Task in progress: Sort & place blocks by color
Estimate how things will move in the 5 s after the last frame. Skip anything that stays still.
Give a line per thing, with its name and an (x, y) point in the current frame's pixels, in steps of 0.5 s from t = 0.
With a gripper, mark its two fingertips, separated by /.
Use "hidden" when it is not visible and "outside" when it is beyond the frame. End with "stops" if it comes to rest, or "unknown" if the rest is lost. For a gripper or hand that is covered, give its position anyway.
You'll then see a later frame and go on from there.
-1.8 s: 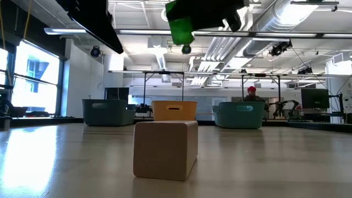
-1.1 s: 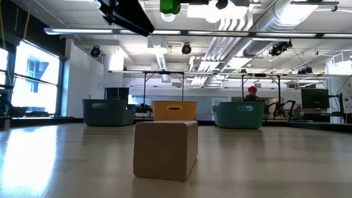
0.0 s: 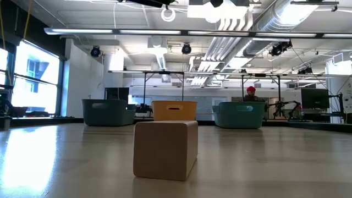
robot's left gripper: (163, 4)/(170, 2) (163, 1)/outside outside outside/(168, 0) (163, 1)/(168, 1) outside (162, 2)/(165, 3) (161, 3)/(164, 3) (160, 3)/(164, 4) (160, 4)/(164, 4) (154, 5)/(159, 5)

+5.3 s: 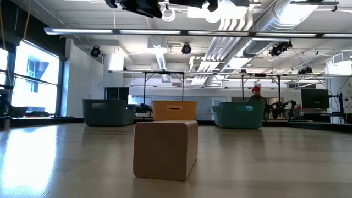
robot's left gripper: (155, 15)/(159, 16) (148, 29)/(152, 30) (130, 57)/(134, 59) (120, 74)/(124, 75) (115, 91)/(118, 93) (110, 104)/(114, 106) (107, 104)/(112, 107) (111, 87)/(116, 88) (115, 48)/(119, 44) (105, 24)/(106, 14) (102, 17)/(101, 4)
robot's right gripper: outside (169, 6)/(184, 12) (170, 9)/(184, 15) (162, 8)/(175, 17) outside/(165, 14) outside/(155, 7) outside outside outside outside outside/(140, 13)

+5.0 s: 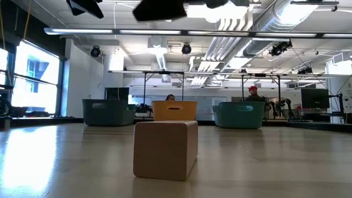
tan wooden block: (166, 150) (166, 150) (166, 150) (154, 150) (146, 141) (138, 130) (134, 116) (157, 95) (176, 92) (195, 93) (213, 75)
robot's left gripper: (102, 17)/(101, 4) (101, 16)/(100, 3) (101, 16)/(100, 3) (102, 16)/(100, 3) (102, 16)/(100, 4) (102, 16)/(100, 4) (102, 16)/(100, 4) (96, 17)/(93, 5) (85, 31)/(80, 18) (80, 38)/(73, 26) (79, 38)/(71, 26)
robot's right gripper: outside/(140, 13) (188, 82)/(145, 84) (200, 147)/(153, 136) (196, 162)/(162, 150) (181, 155)/(160, 149) (166, 149)/(155, 145) (152, 123)/(149, 120) (168, 99)/(167, 95) (185, 95)/(184, 90) (204, 94)/(202, 89) (220, 74)/(221, 70)

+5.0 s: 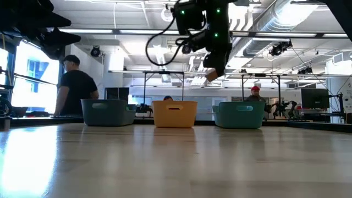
tan wooden block: (213, 75) (226, 90) hidden hidden hidden hidden hidden hidden hidden hidden hidden
robot's left gripper: (79, 38)/(71, 26) (82, 41)/(74, 29) (82, 40)/(74, 29) (82, 42)/(74, 31) stops
robot's right gripper: (220, 74)/(221, 70) (235, 91)/(238, 88) (229, 98)/(235, 96) (228, 94)/(236, 91) (215, 53)/(222, 55) (204, 9)/(209, 16) (198, 11)/(202, 18) (223, 26)/(225, 34) (251, 40)/(251, 50) (260, 42)/(258, 53) (265, 48)/(263, 59)

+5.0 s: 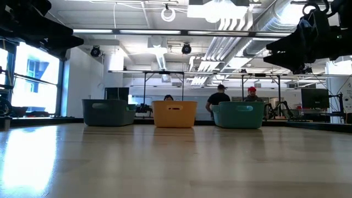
robot's right gripper: (265, 48)/(263, 59) (268, 64)/(267, 72) (268, 68)/(269, 75) stops

